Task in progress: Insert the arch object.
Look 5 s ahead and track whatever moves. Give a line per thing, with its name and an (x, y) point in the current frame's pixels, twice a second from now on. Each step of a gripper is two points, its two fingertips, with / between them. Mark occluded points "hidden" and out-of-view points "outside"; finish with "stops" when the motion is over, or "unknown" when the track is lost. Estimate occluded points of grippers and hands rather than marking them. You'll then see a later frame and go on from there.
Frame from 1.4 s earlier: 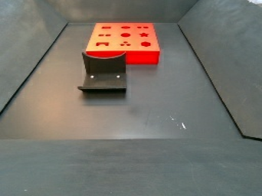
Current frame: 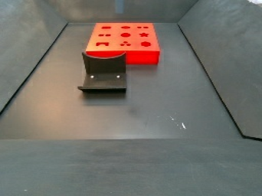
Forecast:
blue arch peg: (119, 2) (109, 9) (102, 14) (100, 17) (100, 18) (101, 20) (101, 22) (98, 24) (100, 26) (101, 28) (102, 30)
robot gripper: outside outside (106, 10)/(97, 8) (102, 13)/(97, 11) (102, 15)/(98, 13) (101, 17)/(100, 15) (100, 20)/(101, 16) (97, 22)/(99, 19) (99, 24)/(100, 21) (100, 26)/(101, 22) (101, 28)/(102, 25)

